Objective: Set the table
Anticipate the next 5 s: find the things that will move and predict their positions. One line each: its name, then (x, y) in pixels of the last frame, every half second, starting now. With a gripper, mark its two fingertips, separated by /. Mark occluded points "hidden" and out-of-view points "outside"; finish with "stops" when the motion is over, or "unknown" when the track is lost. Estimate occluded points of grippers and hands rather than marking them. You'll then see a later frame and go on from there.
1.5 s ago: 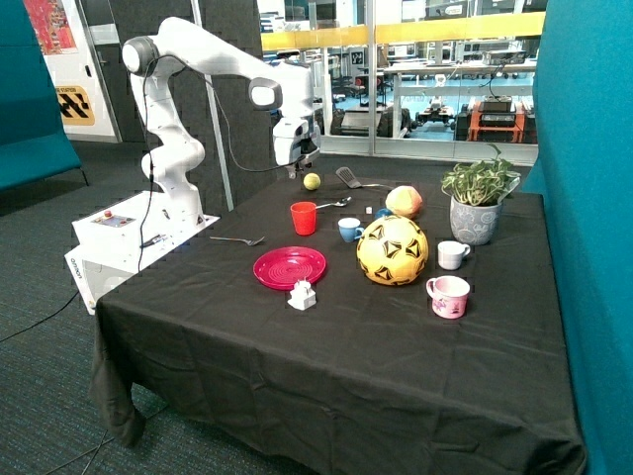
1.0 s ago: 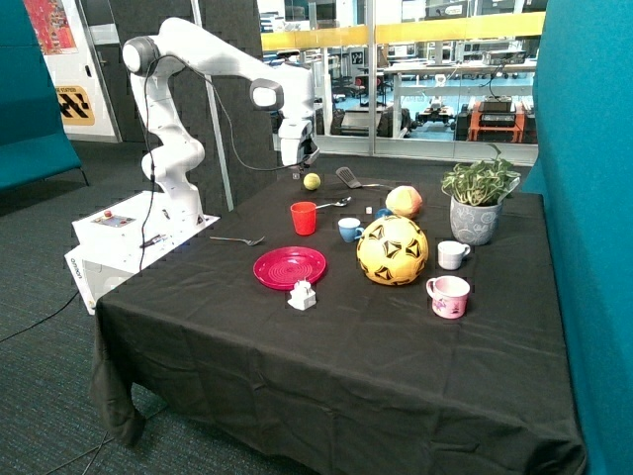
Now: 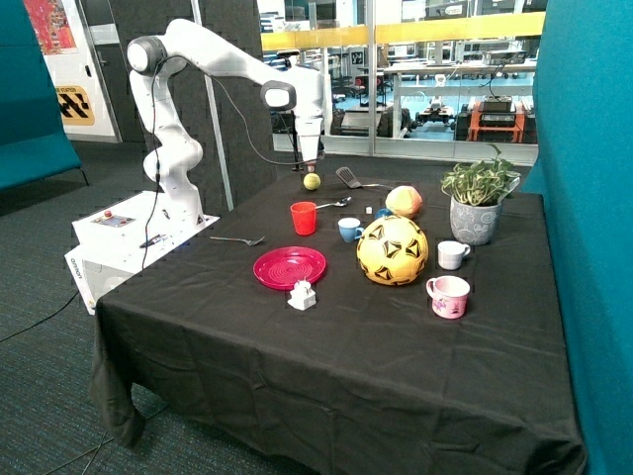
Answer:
gripper: (313, 171)/(313, 168) (317, 173)/(317, 169) (322, 178)/(320, 173) (325, 183)/(322, 177) (327, 188)/(324, 183) (326, 193)/(324, 188) (326, 198)/(324, 193) (326, 203)/(324, 197) (328, 205)/(325, 199) (329, 208)/(327, 203) (331, 210)/(329, 204)

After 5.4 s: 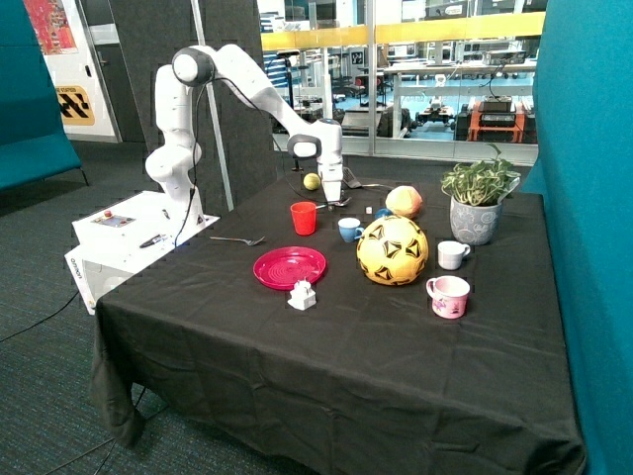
metal spoon: (327, 206) (327, 206) (327, 206) (328, 206) (328, 201) (325, 191) (320, 182) (313, 173) (305, 171) (295, 173) (282, 175)
gripper: (333, 210)/(331, 204) (334, 210)/(332, 205) (333, 209)/(333, 207) (333, 209)/(333, 208) (333, 204)/(333, 203) (331, 193)/(331, 192) (327, 184)/(327, 183) (320, 176)/(320, 175) (311, 173)/(311, 172) (300, 174)/(300, 173) (287, 175)/(287, 175)

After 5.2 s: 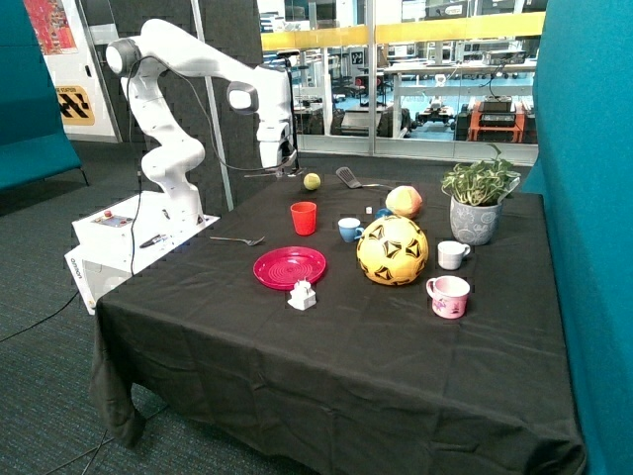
metal spoon: (277, 175) (265, 179) (255, 184) (247, 192) (240, 200) (234, 208) (226, 215) (225, 223) (223, 228) (221, 231) (220, 233)
gripper: (282, 176)/(282, 175) (269, 180)/(270, 179) (258, 186)/(259, 185) (250, 193)/(251, 192) (244, 202)/(245, 201) (237, 210)/(238, 209) (230, 216)/(231, 215) (228, 224)/(229, 223) (227, 230)/(228, 229) stops

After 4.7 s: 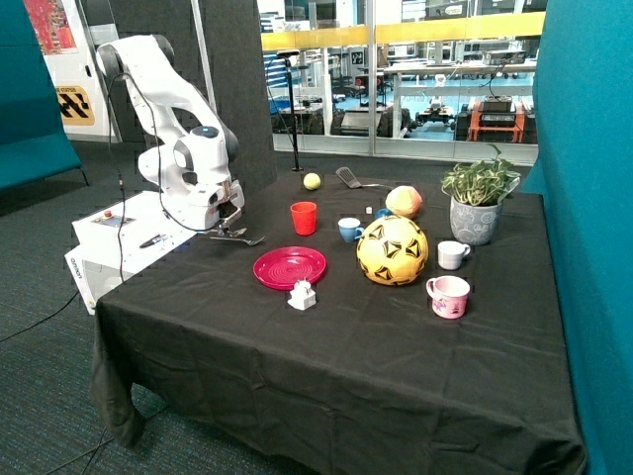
metal spoon: (220, 233) (221, 234) (222, 237) (225, 238) (226, 240) stops
gripper: (224, 234)/(225, 233) (225, 235)/(226, 234) (225, 238)/(226, 237) (230, 240)/(231, 239) (231, 241)/(232, 240) stops

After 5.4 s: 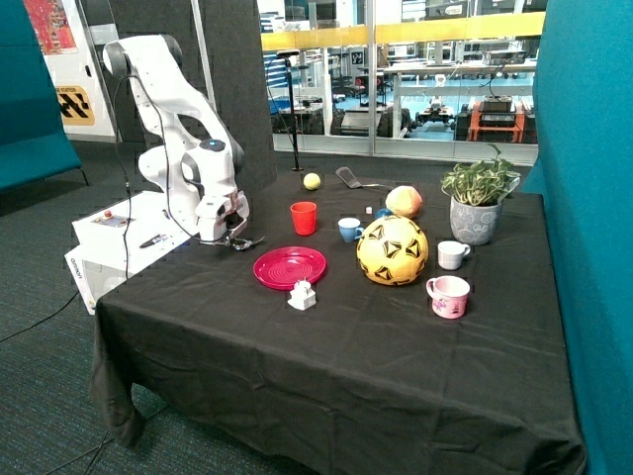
gripper: (230, 244)/(231, 243) (231, 239)/(237, 234) (240, 228)/(247, 222) (254, 219)/(260, 213) (258, 218)/(266, 213) (258, 220)/(267, 215) (264, 220)/(275, 214) (274, 222)/(284, 216) (286, 227)/(292, 222) (292, 234)/(297, 230) (292, 239)/(297, 235)

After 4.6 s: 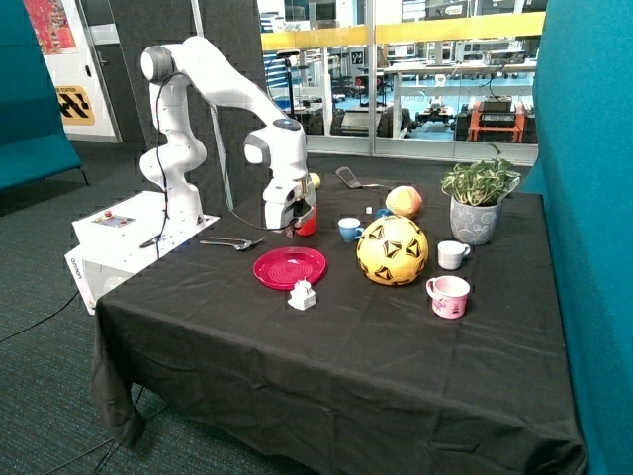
gripper: (292, 235)/(297, 231) (292, 240)/(296, 237) (292, 245)/(296, 241) (292, 248)/(296, 244) (293, 249)/(297, 246) (295, 249)/(298, 246) (296, 251)/(299, 248) (298, 252)/(300, 249) (298, 251)/(299, 250) (295, 251)/(296, 251) (296, 240)/(297, 239)

